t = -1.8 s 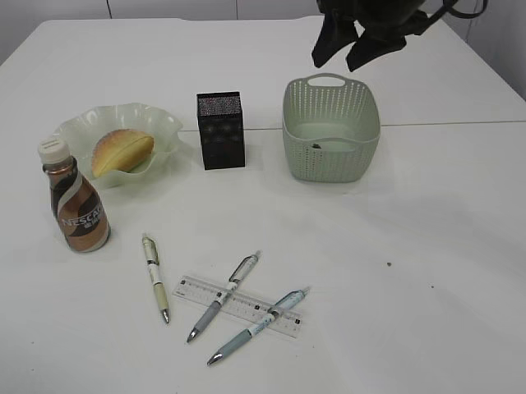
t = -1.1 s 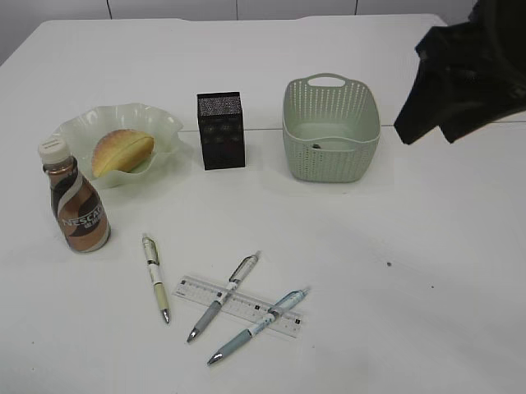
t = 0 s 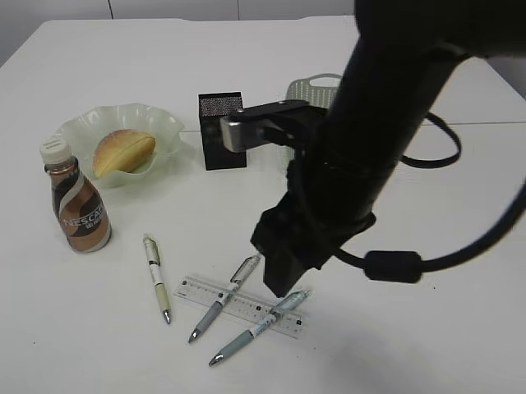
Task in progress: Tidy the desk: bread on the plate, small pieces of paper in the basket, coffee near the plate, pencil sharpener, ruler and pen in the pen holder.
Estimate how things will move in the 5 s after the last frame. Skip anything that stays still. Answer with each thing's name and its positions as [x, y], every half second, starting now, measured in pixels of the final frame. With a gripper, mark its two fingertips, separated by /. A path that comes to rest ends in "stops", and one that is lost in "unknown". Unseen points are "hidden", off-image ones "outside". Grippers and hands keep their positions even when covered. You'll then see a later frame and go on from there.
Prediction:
clear plastic ruler: [238, 306] [238, 306] [238, 306] [238, 306] [238, 306] [238, 306] [238, 306] [238, 306] [239, 306] [243, 309] [218, 259]
robot's right gripper: [274, 288]/[305, 264] [200, 263]/[231, 245] [204, 268]/[235, 243] [228, 289]/[254, 258] [229, 327]/[253, 291] [227, 323]/[250, 287] [228, 330]/[251, 294] [229, 332]/[251, 296] [229, 331]/[251, 296] [236, 324]/[248, 305] [233, 312]/[246, 293]

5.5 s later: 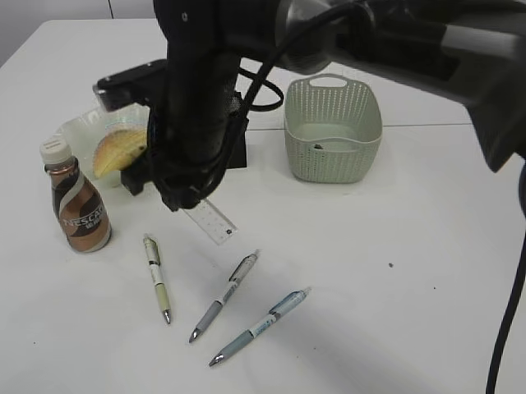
clear plastic ruler: [179, 185] [179, 149] [218, 174] [270, 123] [323, 72] [319, 49] [267, 18] [258, 29] [249, 39] [240, 50] [240, 52]
robot's right gripper: [170, 200]/[190, 188] [161, 142]/[183, 131] [208, 184]/[229, 169] [270, 176]/[290, 162] [313, 80]/[334, 73] [304, 52]/[323, 48] [256, 12]/[274, 12] [233, 27]/[249, 27] [229, 49]/[244, 49] [228, 60]/[243, 60] [229, 62]/[243, 62]

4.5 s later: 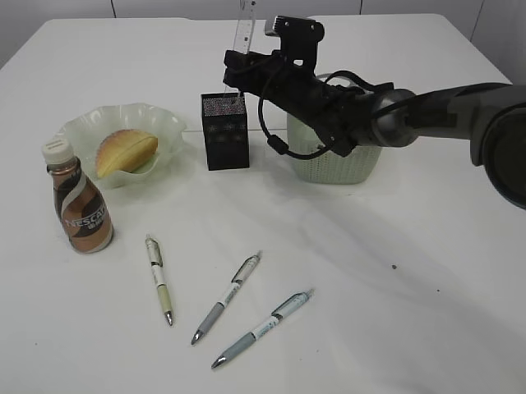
clear plastic ruler: [240, 50] [240, 52] [241, 55] [241, 58] [241, 62] [240, 68] [231, 95] [218, 118] stops
robot's right gripper: [228, 59]/[243, 59] [229, 62]/[243, 62] [229, 64]/[243, 65] [227, 67]/[241, 67] [227, 68]/[243, 68] [228, 79]/[244, 78] [226, 84]/[242, 82] [221, 88]/[242, 85] [222, 88]/[239, 81] [213, 85]/[225, 85] [232, 89]/[239, 92]

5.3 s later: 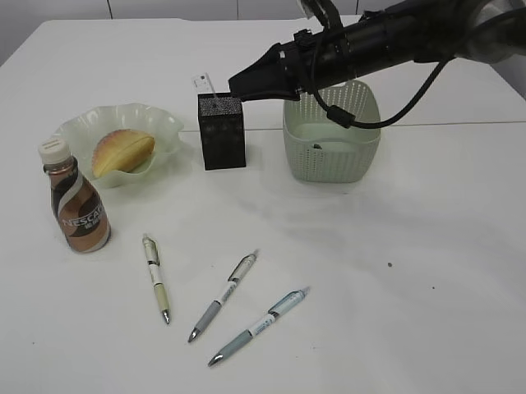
robot's left gripper: outside outside outside/[13, 123] outside/[15, 113] [18, 155]/[44, 149] [108, 204]/[134, 212] [163, 240]/[187, 251] [210, 244]/[232, 256] [198, 264]/[221, 276] [219, 290]/[241, 303] [222, 289]/[243, 302]
robot's right gripper: [231, 88]/[239, 92] [241, 71]/[247, 72] outside [279, 53]/[287, 64] [295, 83]/[303, 94] [309, 108]/[316, 118] [312, 127]/[318, 133] [314, 126]/[320, 132] [351, 113]/[356, 117] stops

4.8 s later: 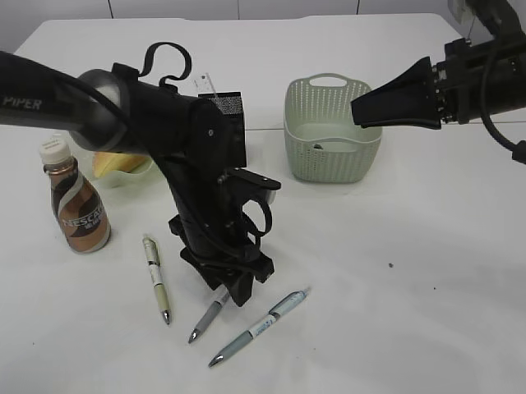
gray pen: [224, 296] [224, 296] [225, 286] [225, 275] [231, 252] [244, 187] [235, 89] [223, 49] [224, 52] [225, 58] [227, 75]
robot's left gripper: [224, 287]/[246, 300] [220, 293]/[241, 307] [225, 301]/[229, 303] [224, 282]/[228, 285] [237, 255]/[241, 257] [243, 206]/[247, 208] [246, 89]/[251, 90] [224, 32]/[229, 32] [230, 49]/[234, 49] [229, 62]/[233, 62] [228, 71]/[232, 71]

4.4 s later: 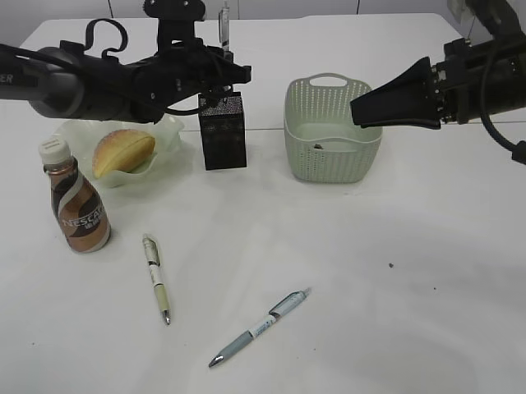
gray pen: [225, 54] [227, 71] [228, 89] [229, 106] stops
robot's left gripper: [229, 60]/[233, 60] [227, 66]/[232, 66] [228, 75]/[233, 76] [221, 75]/[240, 77] [219, 65]/[238, 67] [202, 53]/[223, 55] [197, 64]/[221, 67] [154, 143]/[183, 140] [151, 191]/[180, 187] [141, 206]/[169, 202] [140, 219]/[168, 216]
robot's right gripper: [351, 113]/[356, 117] [351, 113]/[356, 117] [351, 113]/[356, 117] [351, 113]/[356, 117] [351, 113]/[356, 117] [351, 113]/[356, 117] [351, 113]/[356, 117] [351, 113]/[356, 117] [351, 112]/[357, 117] [351, 111]/[357, 117] [354, 101]/[360, 107]

